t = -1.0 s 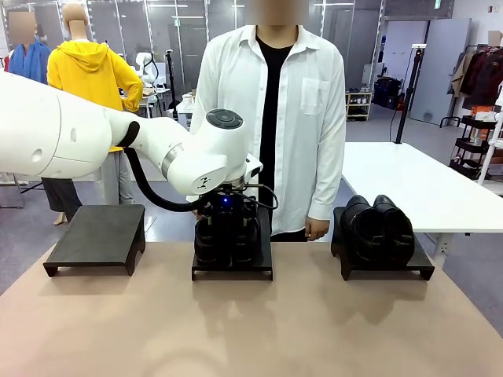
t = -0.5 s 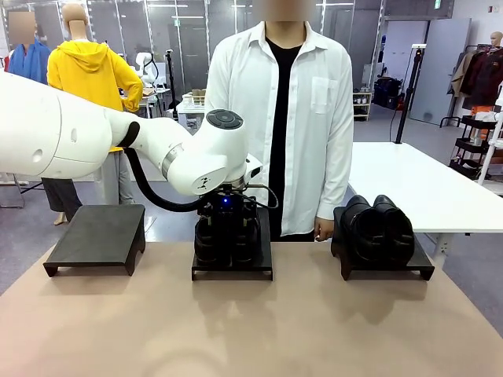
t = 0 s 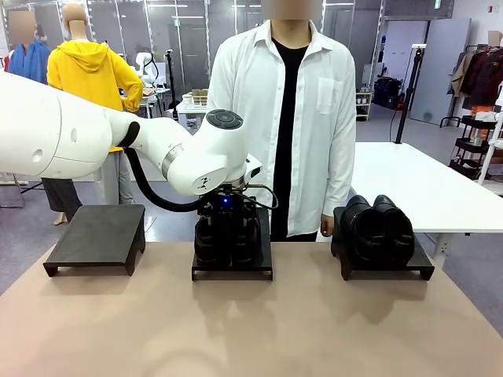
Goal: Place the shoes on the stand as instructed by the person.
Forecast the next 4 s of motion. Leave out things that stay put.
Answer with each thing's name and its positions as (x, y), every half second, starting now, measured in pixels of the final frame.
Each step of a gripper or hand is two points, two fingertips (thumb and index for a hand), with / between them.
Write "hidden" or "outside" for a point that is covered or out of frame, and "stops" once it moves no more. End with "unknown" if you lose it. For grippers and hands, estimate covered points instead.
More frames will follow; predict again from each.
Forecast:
human hand on the right: (322, 232)/(325, 236) (310, 234)/(314, 238) (300, 233)/(304, 238) (292, 234)/(296, 239) stops
robot's left gripper: (244, 224)/(213, 221) (247, 211)/(215, 205) (213, 195)/(178, 197) (124, 188)/(97, 207) (33, 171)/(22, 206) outside outside stops

